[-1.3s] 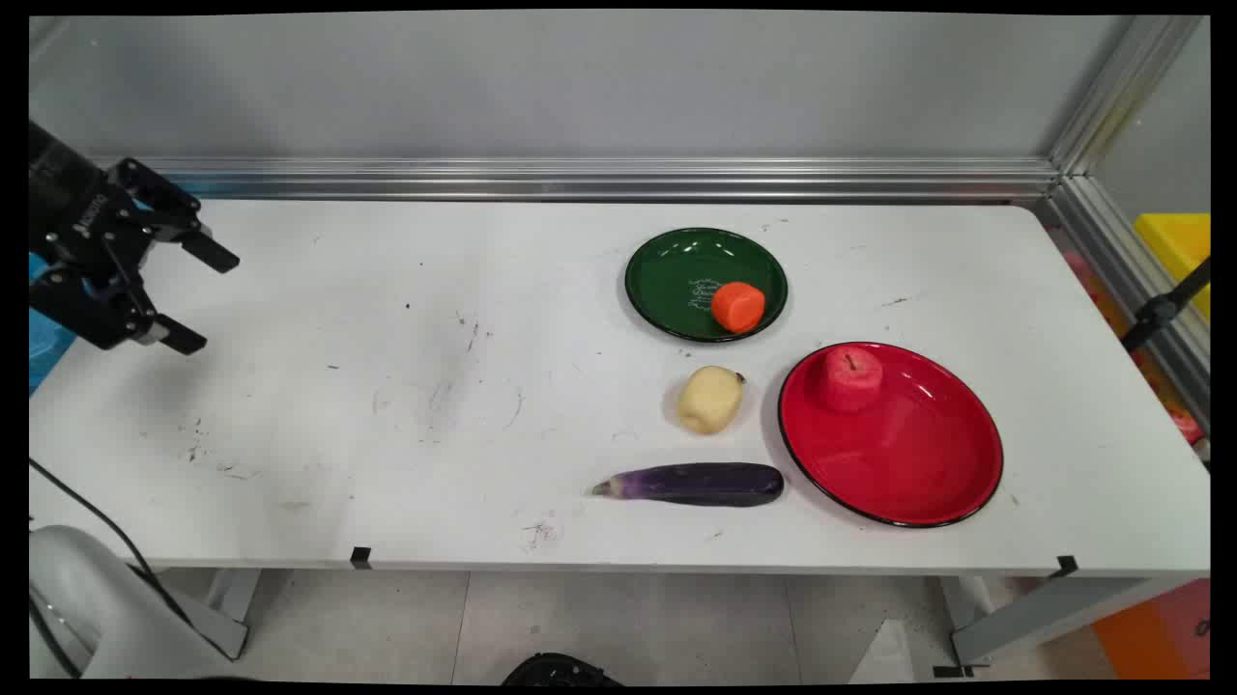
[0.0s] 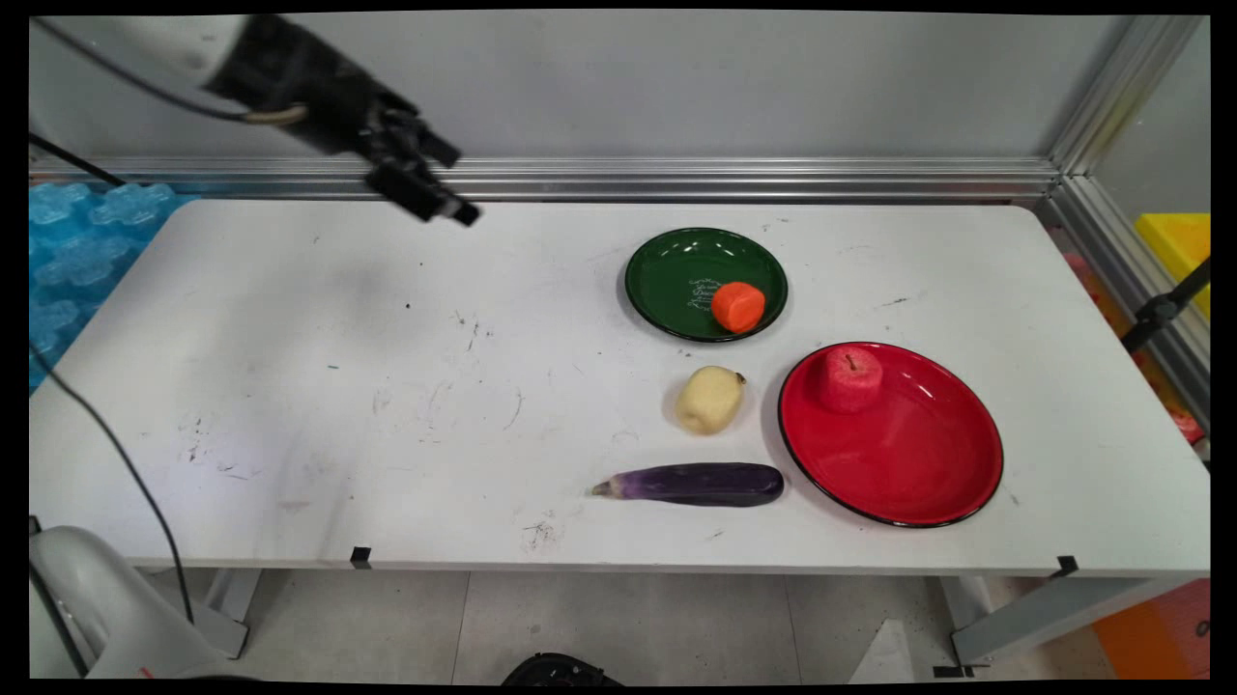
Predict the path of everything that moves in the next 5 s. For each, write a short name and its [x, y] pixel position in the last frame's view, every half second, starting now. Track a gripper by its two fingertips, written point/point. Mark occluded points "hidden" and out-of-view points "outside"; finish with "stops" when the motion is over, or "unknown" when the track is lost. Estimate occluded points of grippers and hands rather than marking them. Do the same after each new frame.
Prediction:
orange carrot piece: [738, 307] [738, 307] [738, 307] [739, 307] [741, 305] [744, 304] [744, 288] [720, 258] [657, 259] [586, 304] [571, 353]
black robot gripper: [476, 216]/[458, 160] [599, 209]/[572, 162] [678, 227]/[650, 187] [731, 260]/[710, 229] [741, 277]/[722, 247] [750, 295]/[733, 265] [753, 291]/[739, 262] [726, 262]/[716, 231] [656, 263]/[658, 232] [582, 311]/[595, 278] [570, 361]/[583, 327]

